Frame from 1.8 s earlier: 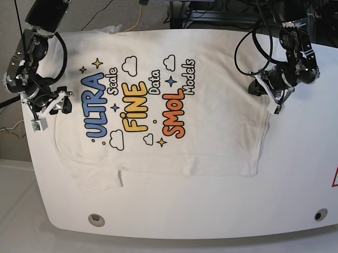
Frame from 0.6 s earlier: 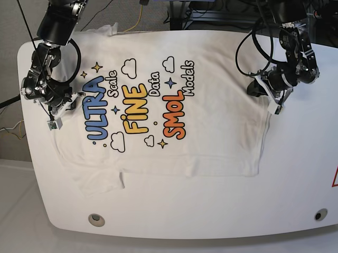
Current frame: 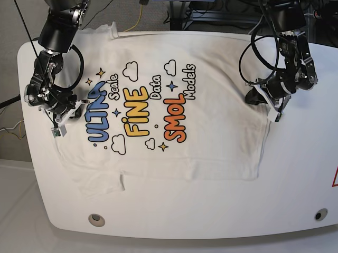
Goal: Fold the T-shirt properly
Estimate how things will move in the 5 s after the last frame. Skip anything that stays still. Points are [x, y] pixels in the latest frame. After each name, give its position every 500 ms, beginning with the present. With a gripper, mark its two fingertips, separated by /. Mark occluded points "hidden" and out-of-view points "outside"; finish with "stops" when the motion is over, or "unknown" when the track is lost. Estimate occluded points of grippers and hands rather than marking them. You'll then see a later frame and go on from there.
white printed T-shirt: [156, 107] [156, 113] [157, 117] [160, 121] stops
robot's left gripper: [250, 103]/[249, 103] [250, 108]/[249, 107] [258, 111]/[256, 110] [262, 112]/[260, 112] [262, 112]/[261, 112] [276, 127]/[266, 124] [295, 124]/[280, 120] [302, 86]/[287, 82] [301, 70]/[286, 67] [291, 70]/[276, 69] [277, 78]/[263, 76]
robot's right gripper: [79, 113]/[76, 113] [78, 120]/[75, 120] [81, 126]/[78, 126] [82, 131]/[79, 131] [81, 132]/[77, 132] [64, 142]/[60, 143] [58, 134]/[39, 138] [36, 101]/[18, 101] [35, 95]/[16, 95] [36, 91]/[18, 92] [36, 88]/[18, 88]

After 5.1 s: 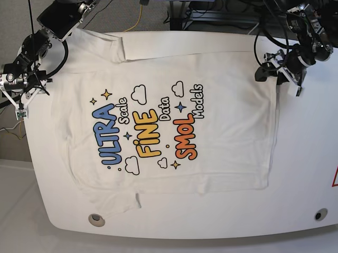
robot's left gripper: [271, 79]/[258, 77] [265, 79]/[251, 77] [257, 72]/[256, 72] stops
robot's right gripper: [36, 88]/[18, 88] [35, 88]/[17, 88] [36, 85]/[18, 85] [31, 75]/[14, 72] [43, 79]/[27, 75] [58, 83]/[43, 79] [61, 81]/[48, 77] [70, 81]/[56, 76] [76, 83]/[63, 78] [82, 81]/[69, 77] [87, 82]/[74, 78]

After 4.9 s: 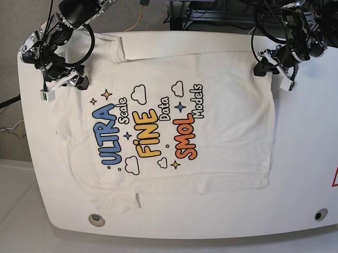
white printed T-shirt: [161, 122] [161, 122] [161, 122] [161, 122] [162, 122] [163, 124] [163, 131] [163, 137] [163, 138] [163, 138] [163, 141]
robot's left gripper: [258, 72]/[257, 72] [258, 71]/[257, 71] [259, 71]/[258, 71] [269, 68]/[268, 68] [272, 73]/[271, 72] [274, 92]/[273, 92] [276, 108]/[275, 108] [274, 116]/[273, 116] [271, 124]/[270, 123] [271, 121]/[270, 121] [273, 125]/[272, 125]
robot's right gripper: [87, 82]/[74, 78] [83, 77]/[81, 76] [79, 75]/[78, 75] [76, 84]/[74, 84] [84, 89]/[82, 89] [81, 98]/[80, 98] [80, 107]/[78, 107] [79, 117]/[77, 117] [90, 124]/[88, 124] stops

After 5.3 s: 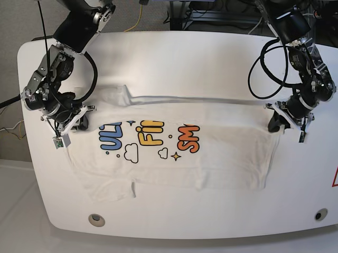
robot's left gripper: [273, 133]/[272, 132] [271, 130]/[270, 130] [266, 126]/[265, 126] [260, 127]/[259, 127] [261, 127]/[260, 127] [264, 132]/[263, 131] [266, 135]/[265, 135] [266, 135]/[265, 135] [275, 136]/[260, 133] [283, 137]/[266, 135] [289, 151]/[272, 149]
robot's right gripper: [85, 126]/[83, 126] [82, 128]/[81, 128] [83, 128]/[81, 128] [82, 131]/[80, 131] [89, 130]/[87, 130] [91, 126]/[89, 126] [82, 126]/[80, 127] [83, 125]/[74, 127] [89, 123]/[69, 128] [86, 127]/[65, 132] [83, 141]/[62, 146]

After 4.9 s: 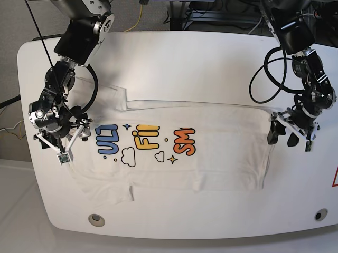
white printed T-shirt: [160, 145] [160, 145] [160, 145] [160, 145] [161, 145] [162, 146] [163, 144] [163, 139] [162, 133] [162, 127] [162, 122]
robot's left gripper: [288, 148]/[271, 145] [283, 158]/[266, 155] [268, 148]/[261, 146] [261, 141]/[260, 141] [258, 131]/[257, 131] [257, 126]/[256, 126] [258, 122]/[257, 122] [258, 113]/[257, 113] [254, 106]/[253, 105] [253, 99]/[252, 98] [253, 89]/[252, 89]
robot's right gripper: [84, 138]/[62, 143] [89, 145]/[68, 149] [82, 142]/[72, 144] [83, 133]/[81, 134] [93, 125]/[91, 126] [96, 125]/[94, 125] [95, 121]/[93, 122] [93, 114]/[91, 115] [94, 106]/[92, 106] [94, 98]/[92, 98] [94, 94]/[92, 94]

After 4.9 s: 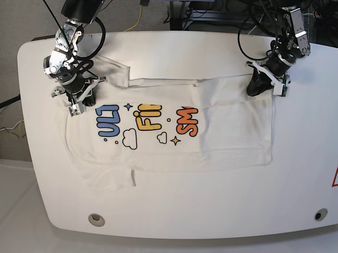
white printed T-shirt: [162, 123] [163, 118] [163, 114] [160, 112] [160, 108] [160, 105] [160, 101] [160, 100] [160, 98] [161, 97] [163, 94]
robot's left gripper: [253, 91]/[252, 91] [255, 82]/[254, 82] [257, 81]/[256, 81] [258, 81]/[257, 81] [263, 80]/[262, 79] [264, 73]/[263, 72] [263, 69]/[262, 69] [264, 67]/[263, 67] [265, 67]/[264, 66] [269, 67]/[258, 62] [272, 67]/[261, 63]
robot's right gripper: [93, 95]/[92, 95] [93, 91]/[91, 91] [91, 89]/[89, 89] [85, 87]/[83, 87] [83, 83]/[81, 83] [83, 77]/[81, 77] [83, 72]/[81, 73] [83, 69]/[81, 70] [83, 70]/[81, 70] [85, 68]/[78, 70] [88, 65]/[72, 69]

